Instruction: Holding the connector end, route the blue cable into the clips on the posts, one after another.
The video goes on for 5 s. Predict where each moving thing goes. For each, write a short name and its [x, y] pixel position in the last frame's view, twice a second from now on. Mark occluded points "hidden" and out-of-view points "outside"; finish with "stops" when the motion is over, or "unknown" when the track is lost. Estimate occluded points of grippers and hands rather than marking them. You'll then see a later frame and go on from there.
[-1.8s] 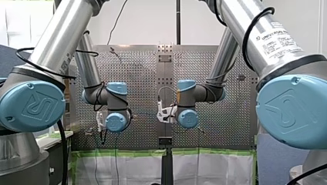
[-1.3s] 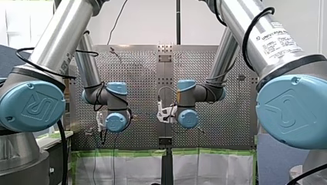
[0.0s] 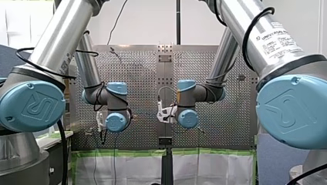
blue cable: [114, 139] [114, 139] [114, 139] [114, 139] [114, 139] [114, 139] [113, 142] [110, 145] [110, 146] [110, 144] [113, 138]
robot's left gripper: [129, 113] [129, 113] [129, 113] [129, 113] [129, 113] [129, 113] [127, 118] [127, 120] [127, 120] [127, 120] [127, 111]
robot's right gripper: [174, 110] [174, 110] [174, 110] [174, 110] [174, 110] [174, 110] [175, 113] [178, 136] [178, 138] [178, 137] [172, 119]

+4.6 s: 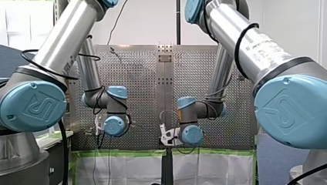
blue cable: [110, 144] [113, 136] [113, 126] [111, 118] [107, 114] [103, 111] [102, 108] stops
robot's left gripper: [128, 118] [126, 109] [123, 94] [120, 72] [110, 61] [108, 57] [106, 48] [105, 48] [105, 52] stops
robot's right gripper: [178, 134] [170, 114] [166, 89] [161, 72] [156, 66] [148, 55] [143, 47] [142, 47] [142, 48] stops

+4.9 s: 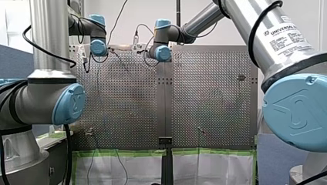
blue cable: [100, 108] [99, 108] [98, 108] [97, 108] [92, 108] [87, 108] [87, 108] [92, 108] [96, 108] [103, 108] [110, 108]
robot's left gripper: [105, 50] [105, 52] [104, 51] [105, 51] [105, 54] [105, 54] [104, 57] [102, 59] [100, 57] [105, 56] [108, 49]
robot's right gripper: [143, 50] [143, 51] [145, 50] [149, 50] [149, 52] [150, 52] [151, 53] stops

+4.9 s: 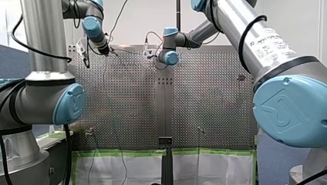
robot's left gripper: [107, 50] [110, 47] [109, 47] [108, 48] [113, 47] [123, 51] stops

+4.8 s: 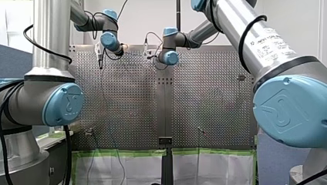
blue cable: [108, 108] [109, 108] [107, 107] [102, 105] [97, 102] [94, 99] [97, 96] [97, 92] [95, 88] [97, 86] [99, 85]
robot's left gripper: [122, 51] [122, 51] [123, 57] [126, 59] [127, 63] [132, 67] [135, 76] [139, 87] [142, 90] [147, 98] [152, 110]
robot's right gripper: [151, 55] [151, 55] [152, 56] [152, 57] [154, 65] [160, 77] [165, 86] [168, 92] [171, 104] [176, 112] [181, 116]

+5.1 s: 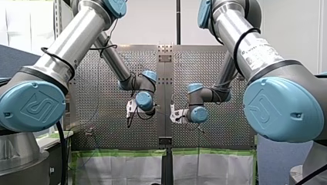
blue cable: [100, 84] [104, 84] [107, 85] [111, 86] [117, 87] [123, 87] [128, 88] [130, 89] [133, 89] [135, 90] [136, 91]
robot's left gripper: [153, 111] [157, 114] [163, 128] [171, 125] [181, 132] [189, 127] [193, 134] [195, 132] [197, 134] stops
robot's right gripper: [182, 117] [189, 123] [196, 128] [204, 136] [214, 134] [215, 135] [221, 135] [221, 133] [226, 132] [222, 136] [225, 135]

